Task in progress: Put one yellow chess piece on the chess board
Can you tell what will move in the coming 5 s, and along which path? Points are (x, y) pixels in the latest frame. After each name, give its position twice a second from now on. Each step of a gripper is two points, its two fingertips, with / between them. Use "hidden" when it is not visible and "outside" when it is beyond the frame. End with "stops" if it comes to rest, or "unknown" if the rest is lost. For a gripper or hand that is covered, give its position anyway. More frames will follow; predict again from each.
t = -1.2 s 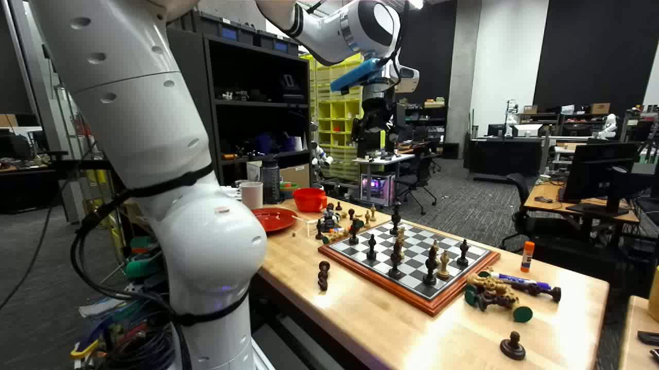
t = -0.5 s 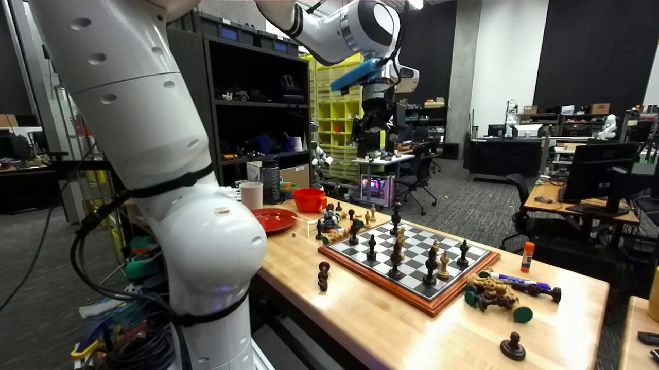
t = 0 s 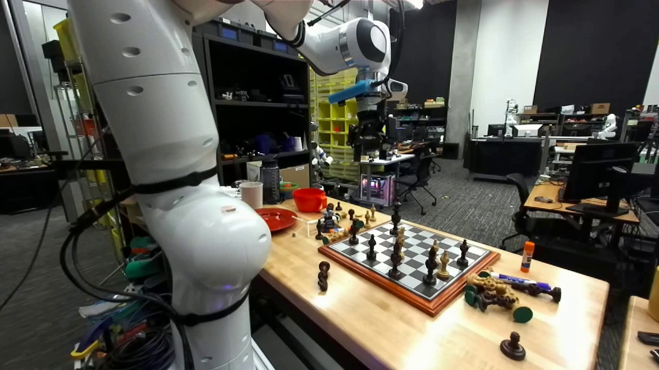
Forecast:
gripper: (382, 161)/(358, 163) (366, 163)/(347, 161) (366, 164)/(348, 163) (366, 172)/(348, 170) (370, 186)/(352, 183) (379, 191)/(361, 189) (381, 191)/(363, 188) (397, 205)/(382, 198) (392, 206)/(377, 199) (386, 206)/(370, 201) (384, 210)/(368, 206)

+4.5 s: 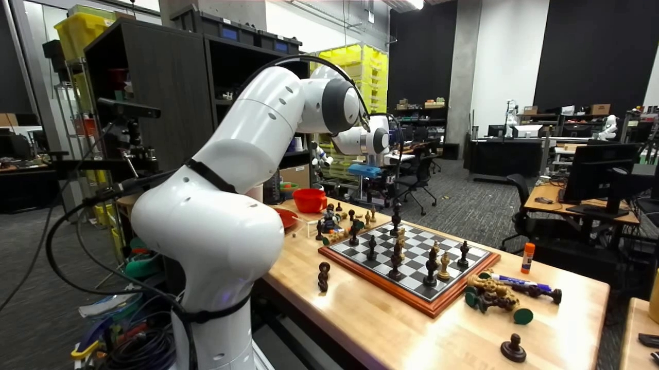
yellow chess piece: (373, 213) (373, 213) (373, 213) (373, 213) (385, 201) (399, 189) (427, 190) (439, 205) (434, 223) (428, 227) (427, 225)
gripper: (386, 207)/(370, 202) (384, 211)/(368, 206) (381, 214)/(370, 211) (375, 216)/(371, 215) (377, 214)/(373, 213) (398, 194)/(394, 193) (428, 190)/(424, 190) (441, 207)/(438, 206) (433, 228)/(430, 226) (433, 232)/(428, 229) (430, 222)/(419, 216)

